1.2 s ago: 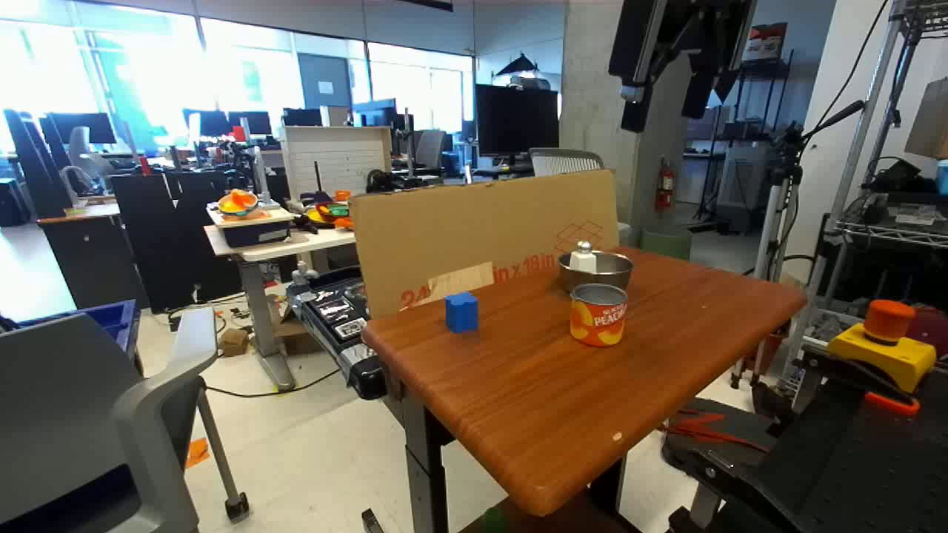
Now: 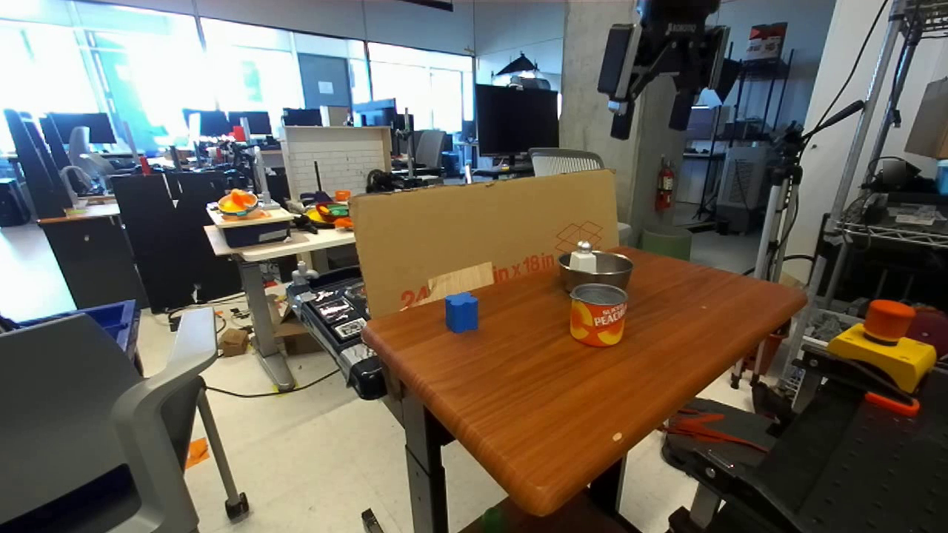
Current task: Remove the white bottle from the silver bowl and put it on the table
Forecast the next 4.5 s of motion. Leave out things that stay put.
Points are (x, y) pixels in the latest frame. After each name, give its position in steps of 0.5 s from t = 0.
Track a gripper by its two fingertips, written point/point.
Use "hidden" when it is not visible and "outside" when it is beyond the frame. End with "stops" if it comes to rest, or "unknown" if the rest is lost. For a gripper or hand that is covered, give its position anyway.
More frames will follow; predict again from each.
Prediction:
white bottle: (584, 265) (584, 265) (584, 265) (584, 265) (586, 261) (586, 246) (607, 245) (628, 245) (646, 244) (646, 244)
gripper: (674, 128)/(621, 137) (637, 184)/(589, 190) (618, 227)/(571, 233) (613, 241)/(572, 248) (601, 249)/(585, 252) (599, 223)/(585, 225) (628, 171)/(614, 172) (655, 195)/(642, 197) (655, 230)/(643, 234) (654, 215)/(629, 224)

